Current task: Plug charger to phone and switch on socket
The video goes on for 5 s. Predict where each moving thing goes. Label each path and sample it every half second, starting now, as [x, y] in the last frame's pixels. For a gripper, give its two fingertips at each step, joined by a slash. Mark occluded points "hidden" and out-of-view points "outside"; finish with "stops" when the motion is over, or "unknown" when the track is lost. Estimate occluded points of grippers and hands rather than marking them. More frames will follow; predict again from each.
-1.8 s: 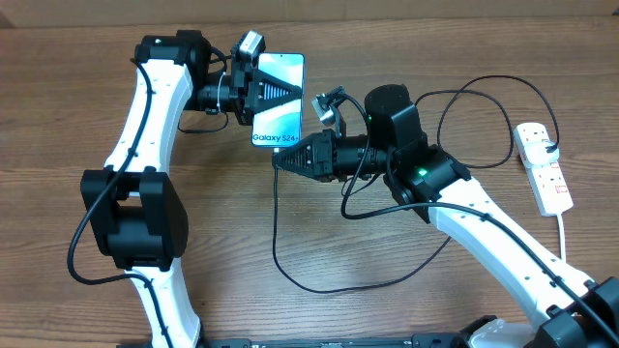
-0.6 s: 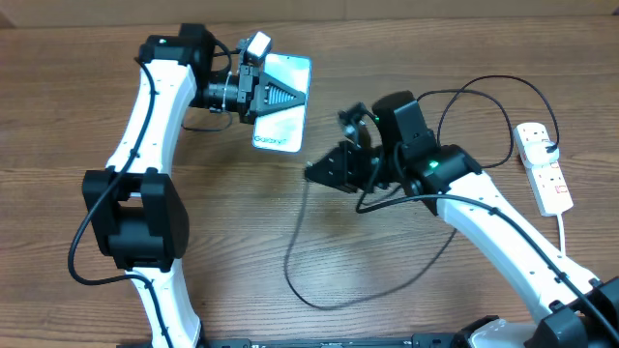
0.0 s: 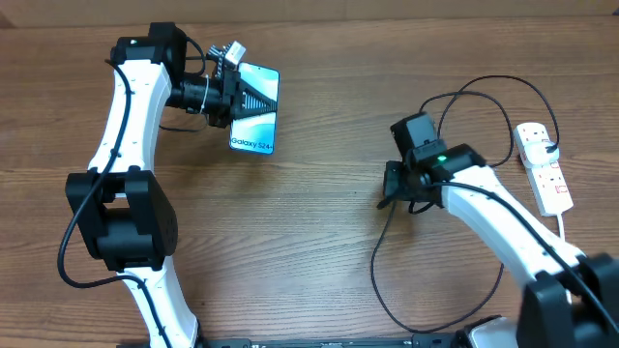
Galaxy smartphone: [254, 108] [253, 110] [252, 110] [252, 110] [252, 110] [252, 110] [252, 110] [261, 107] [276, 102] [291, 98] [293, 97]
black charger cable plug: [396, 189] [400, 202] [402, 207] [400, 207] [397, 205] [396, 204] [396, 205] [377, 199] [344, 190] [310, 181] [303, 171]
robot's left gripper: [272, 107]/[272, 107] [271, 109]/[271, 109] [271, 109]/[271, 109] [270, 109]/[270, 109] [270, 110]/[270, 110] [270, 110]/[270, 110] [270, 110]/[270, 109] [270, 109]/[270, 109] [281, 83]/[281, 83] [311, 93]/[311, 93] [310, 90]/[310, 90]
robot's right gripper: [400, 189]/[400, 189] [401, 206]/[408, 206] [398, 208]/[409, 210] [397, 207]/[405, 209] [395, 202]/[404, 204] [398, 202]/[401, 203] [399, 204]/[400, 204] [397, 205]/[397, 205] [331, 191]/[331, 191] [311, 185]/[311, 185] [302, 175]/[302, 175]

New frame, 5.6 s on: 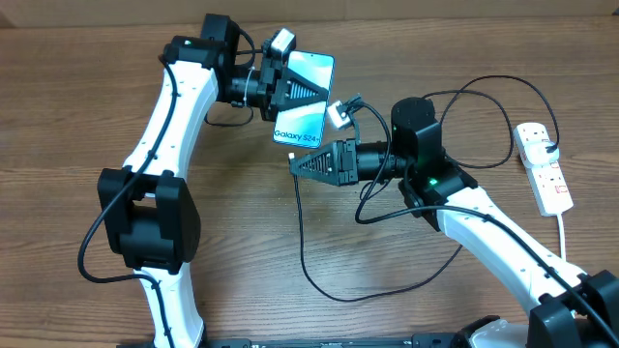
Galaxy smartphone: [304, 99] [304, 97] [299, 94] [299, 93] [299, 93] [299, 92] [300, 90] stops
black charger cable plug: [293, 163] [292, 158] [293, 152] [293, 150] [293, 149] [293, 148] [294, 146] stops
robot's left gripper: [326, 97]/[326, 97] [326, 95]/[327, 95] [322, 91]/[322, 91] [321, 91]/[321, 90] [321, 91]/[321, 91] [321, 89]/[321, 89] stops
robot's right gripper: [293, 167]/[294, 167] [293, 161]/[293, 161] [295, 155]/[295, 155] [295, 154]/[295, 154] [295, 152]/[295, 152] [295, 150]/[295, 150] [295, 149]/[295, 149] [296, 147]/[296, 147] [296, 144]/[296, 144] [294, 141]/[294, 141] [294, 139]/[295, 141]

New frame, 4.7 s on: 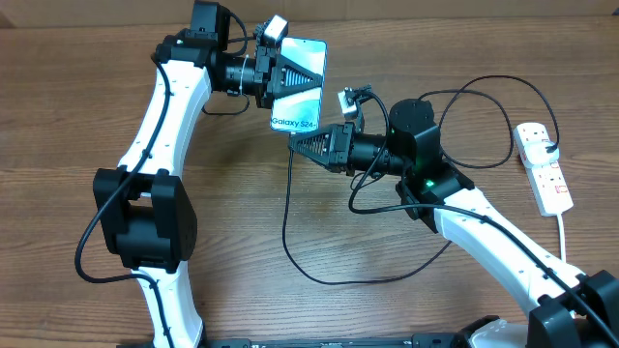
Galaxy smartphone: [299, 85] [304, 89] [309, 93] [309, 93] [308, 93] [307, 93] [306, 94] [305, 95] [306, 101] [313, 110] [329, 111]
black charger cable plug: [292, 139] [296, 143] [299, 147] [299, 147] [299, 147] [298, 148] [297, 150] [297, 150] [298, 155] [302, 163] [314, 168]
robot's left gripper: [320, 85]/[320, 85] [327, 90]/[327, 90] [329, 92]/[329, 92] [329, 92]/[329, 92] [329, 92]/[329, 92] [329, 93]/[329, 93] [328, 95]/[328, 95] [327, 94]/[327, 94] [326, 100]/[326, 100] [342, 113]/[342, 113] [352, 113]/[352, 112]
robot's right gripper: [295, 141]/[295, 141] [308, 109]/[320, 122] [303, 141]/[310, 148] [295, 155]/[299, 158] [297, 153]/[298, 153] [297, 154]/[297, 154] [297, 155]/[297, 155] [296, 152]/[296, 152] [304, 128]/[319, 139] [321, 127]/[325, 130] [324, 133]/[324, 133]

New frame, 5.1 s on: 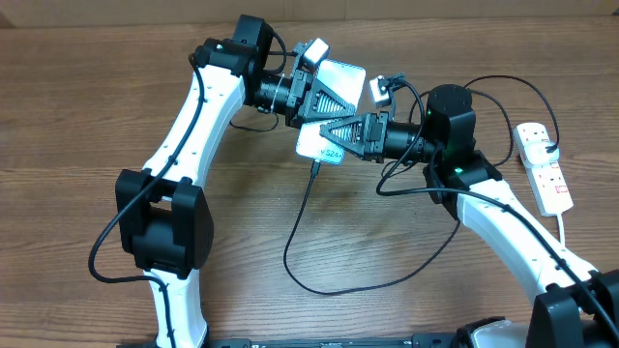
Galaxy smartphone: [331, 111] [334, 129] [346, 150] [344, 166] [321, 172] stops
black charger cable plug: [315, 168] [319, 182] [330, 197] [330, 209] [311, 214] stops
robot's left gripper: [351, 114]/[352, 112] [332, 122]/[348, 111] [273, 121]/[304, 106] [244, 130]/[283, 120] stops
robot's right gripper: [324, 133]/[324, 133] [324, 146]/[324, 146] [349, 167]/[349, 167] [338, 185]/[338, 185] [315, 186]/[316, 187] [311, 180]/[323, 184] [312, 171]/[335, 181] [356, 174]/[386, 188] [433, 152]/[478, 173] [438, 152]/[483, 172] [436, 144]/[480, 165]

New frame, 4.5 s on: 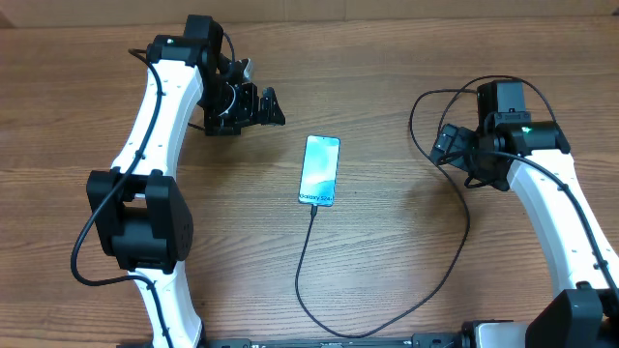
robot's right gripper: [438, 152]/[483, 172] [436, 144]/[481, 164] [497, 188]/[497, 188] [569, 187]/[577, 237] [577, 170]/[604, 215] [577, 170]/[606, 215] [581, 162]/[609, 206] [576, 167]/[578, 169] [581, 150]/[611, 183] [559, 164]/[594, 197] [560, 164]/[594, 196]

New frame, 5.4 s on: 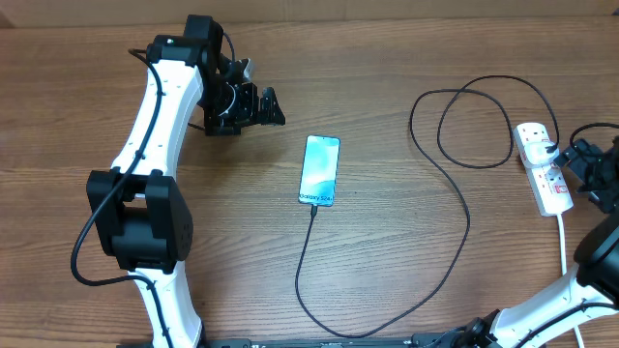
robot's right gripper: [559, 164]/[593, 197] [560, 166]/[591, 201] [563, 162]/[594, 197] [560, 166]/[591, 200] [557, 165]/[588, 199] [557, 165]/[588, 199] [554, 167]/[584, 201] [549, 170]/[579, 204] [558, 183]/[584, 216] [560, 152]/[589, 183] [551, 153]/[588, 185]

